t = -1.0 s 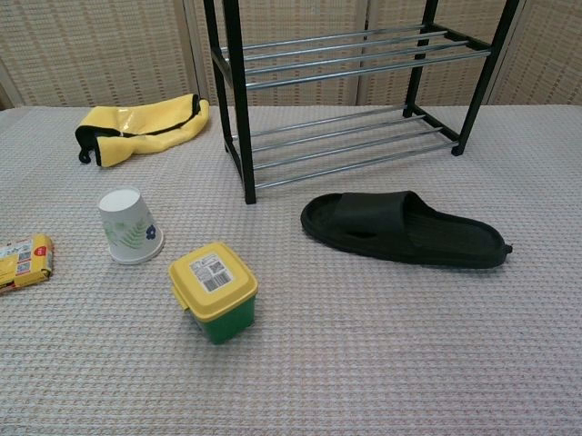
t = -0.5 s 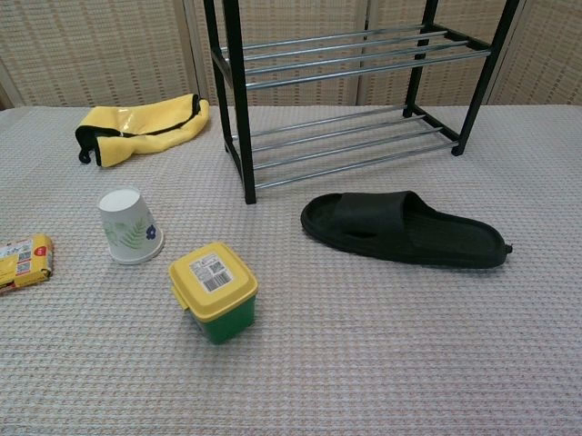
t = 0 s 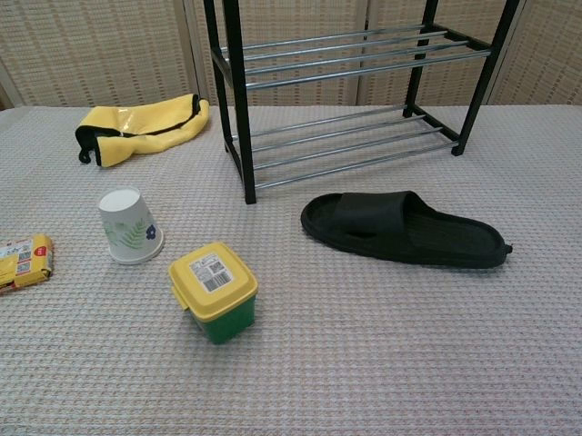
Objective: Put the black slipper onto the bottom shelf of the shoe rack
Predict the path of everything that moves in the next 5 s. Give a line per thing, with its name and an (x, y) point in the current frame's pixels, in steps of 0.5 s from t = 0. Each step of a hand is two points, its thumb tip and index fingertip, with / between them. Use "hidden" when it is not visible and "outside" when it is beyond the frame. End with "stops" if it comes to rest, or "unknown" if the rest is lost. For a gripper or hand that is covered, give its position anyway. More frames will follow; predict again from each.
black slipper: (402, 231) (402, 231) (402, 231) (402, 232) (397, 229) (397, 223) (425, 190) (459, 160) (456, 124) (418, 113) (386, 127)
robot hand: outside (539, 237)/(507, 135) (457, 247)/(437, 161) (449, 263)/(432, 182) (439, 263)/(425, 185) (438, 254)/(426, 184) (460, 211)/(456, 150) (487, 174)/(489, 113) (485, 135)/(492, 77) (444, 123)/(455, 70) (408, 136)/(422, 92)

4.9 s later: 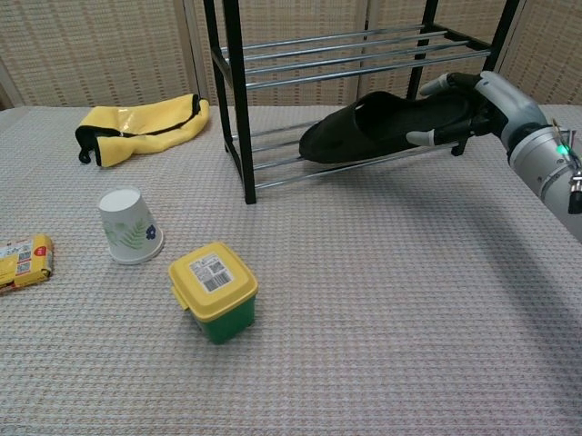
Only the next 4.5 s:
black slipper: (386, 127) (387, 125) (373, 132) (362, 131) (356, 141) (351, 140) stops
robot hand: (407, 137)/(421, 91) (408, 134)/(424, 94) (393, 144)/(405, 114) (377, 143)/(398, 111) (377, 140)/(404, 114) (372, 144)/(394, 115) (398, 139)/(418, 101) (472, 134)/(483, 77) outside outside

